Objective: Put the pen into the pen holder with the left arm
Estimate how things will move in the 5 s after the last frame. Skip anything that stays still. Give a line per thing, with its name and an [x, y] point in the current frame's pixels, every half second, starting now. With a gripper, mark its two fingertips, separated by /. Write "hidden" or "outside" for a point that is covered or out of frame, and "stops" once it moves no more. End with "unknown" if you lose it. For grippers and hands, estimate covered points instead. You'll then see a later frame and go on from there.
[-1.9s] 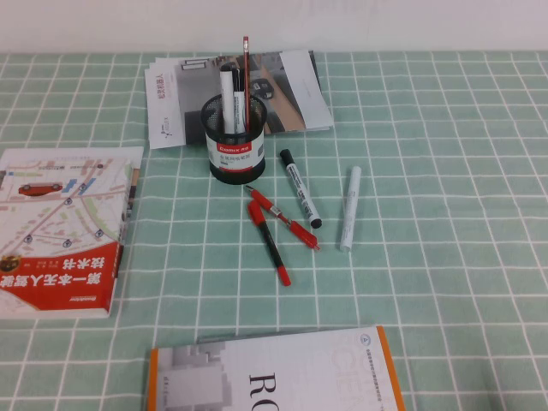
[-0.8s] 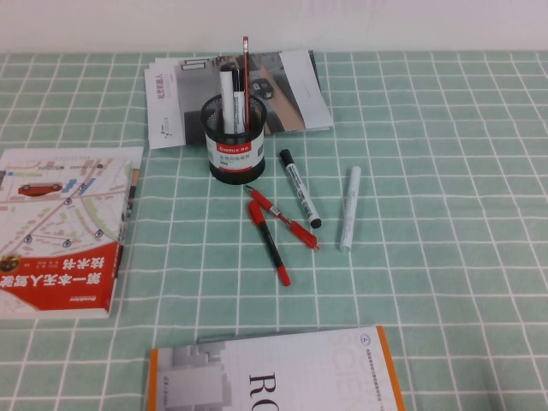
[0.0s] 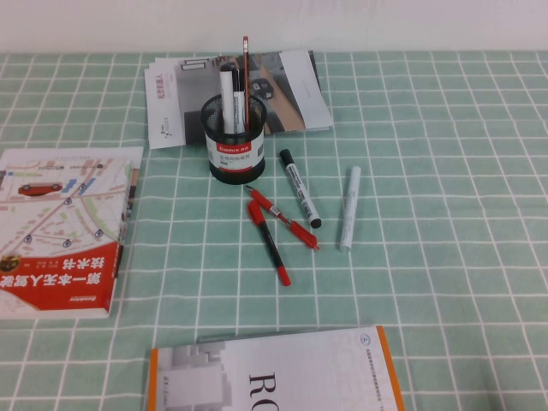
red and black pen: [269, 242] [269, 242] [269, 242] [269, 242] [269, 242] [269, 242] [263, 245] [272, 228] [282, 138] [267, 87] [238, 73]
red retractable gel pen: [283, 218] [283, 218] [283, 218] [283, 218] [283, 218] [283, 218] [290, 219] [295, 220] stops
black robot gripper: outside [19, 265]/[26, 276] [135, 216]/[146, 224] [231, 209]/[256, 217] [238, 225]/[267, 230] [245, 241]/[277, 243] [251, 254]/[271, 254] [266, 237]/[277, 238] [275, 142]/[286, 146] [261, 92]/[272, 96] [233, 82]/[244, 85]

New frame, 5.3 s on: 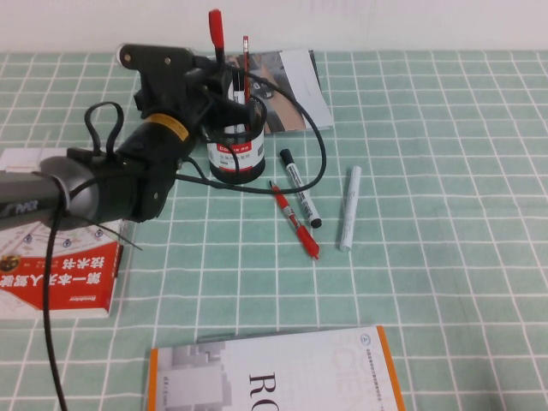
red and black pen: [221, 65] [219, 84] [218, 102] [220, 115] stops
black robot gripper: [216, 75]/[227, 78] [214, 91]/[225, 93] [207, 91]/[228, 95] [197, 76]/[222, 82] [151, 117]/[174, 124] [95, 174]/[116, 181] [39, 231]/[58, 238] outside outside outside outside

